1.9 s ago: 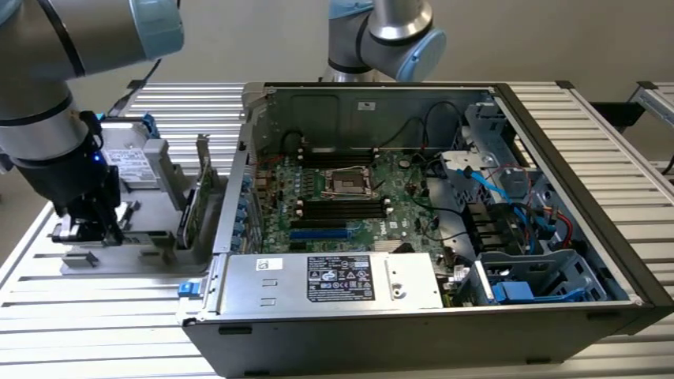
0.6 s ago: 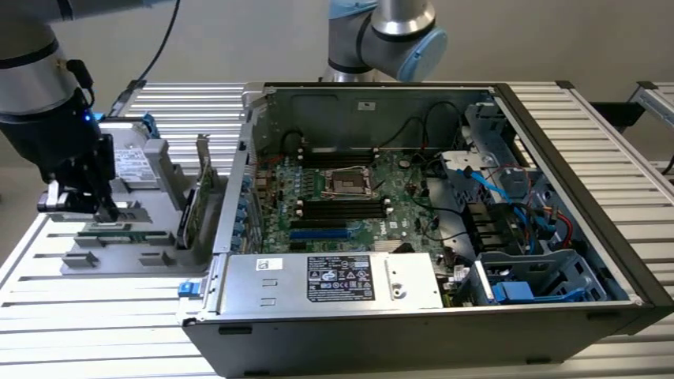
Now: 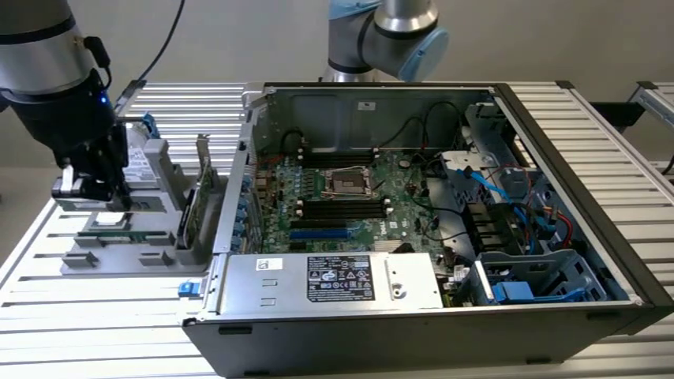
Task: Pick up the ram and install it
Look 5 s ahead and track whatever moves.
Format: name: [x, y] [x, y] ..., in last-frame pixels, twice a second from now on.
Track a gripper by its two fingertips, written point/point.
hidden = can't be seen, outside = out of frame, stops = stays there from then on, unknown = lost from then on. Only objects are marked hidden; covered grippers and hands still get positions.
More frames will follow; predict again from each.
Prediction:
green RAM stick: [111, 203] [121, 194] [135, 183] [151, 172] [166, 163] [184, 155] [203, 149] [224, 149] [244, 149] [265, 151] [285, 153]
gripper: [121, 205]/[120, 207] [134, 195]/[133, 197] [148, 185]/[147, 187] [163, 174]/[162, 176] [179, 164]/[178, 166] [197, 156]/[196, 158] [217, 152]/[216, 154] [237, 151]/[236, 153] [256, 152]/[256, 154] [276, 153]/[276, 155] [295, 154]/[295, 157]

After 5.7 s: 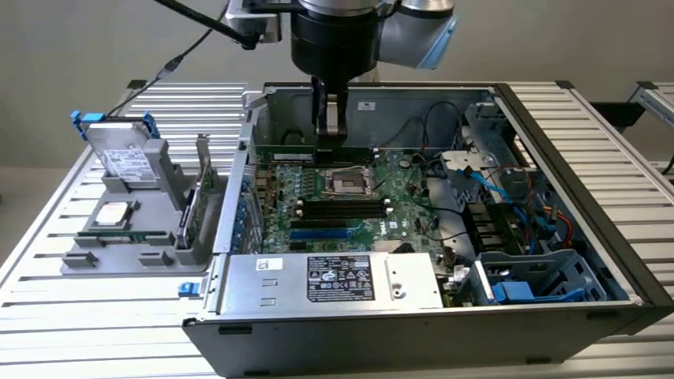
green RAM stick: [314, 155] [326, 152] [339, 150] [348, 147] [347, 141] [347, 138] [346, 137] [345, 136] [345, 136] [345, 137] [345, 142]
gripper: [322, 156]/[322, 158] [340, 157]/[340, 159] [355, 156]/[356, 158] [357, 148]/[358, 150] [356, 142]/[356, 144] [355, 139]/[355, 140] [355, 137]/[355, 138] [355, 136]/[355, 138] [355, 136]/[355, 138] [354, 138]/[354, 139] [353, 142]/[354, 144]

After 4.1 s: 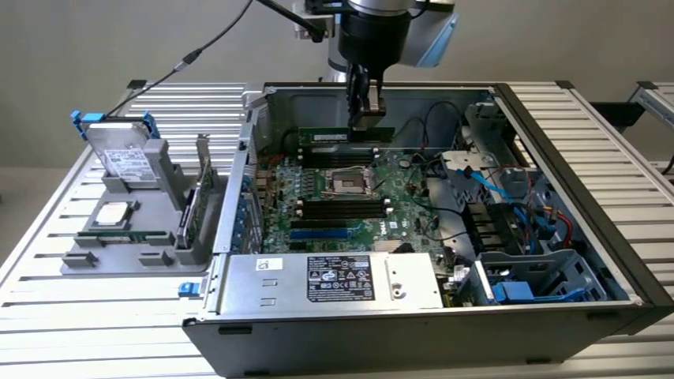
green RAM stick: [345, 136] [345, 138] [345, 143] [344, 147] [343, 153] [344, 158] [344, 163] [344, 167] [343, 173] [343, 178] [344, 184]
gripper: [354, 136]/[355, 138] [353, 138]/[354, 140] [353, 143]/[353, 145] [352, 148]/[353, 150] [352, 154]/[352, 155] [352, 159]/[352, 160] [352, 163]/[352, 165] [352, 169]/[352, 171] [351, 174]/[352, 176] [351, 179]/[352, 181] [351, 185]/[352, 186]

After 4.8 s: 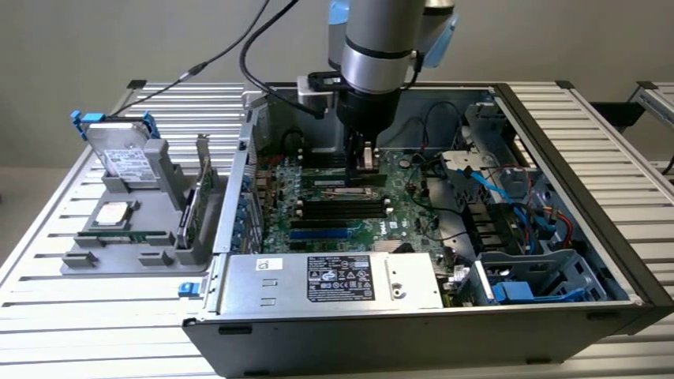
green RAM stick: [343, 181] [344, 188] [345, 193] [347, 198] stops
gripper: [351, 182]/[351, 184] [352, 189]/[352, 190] [352, 195]/[352, 196] [354, 199]/[354, 201] stops

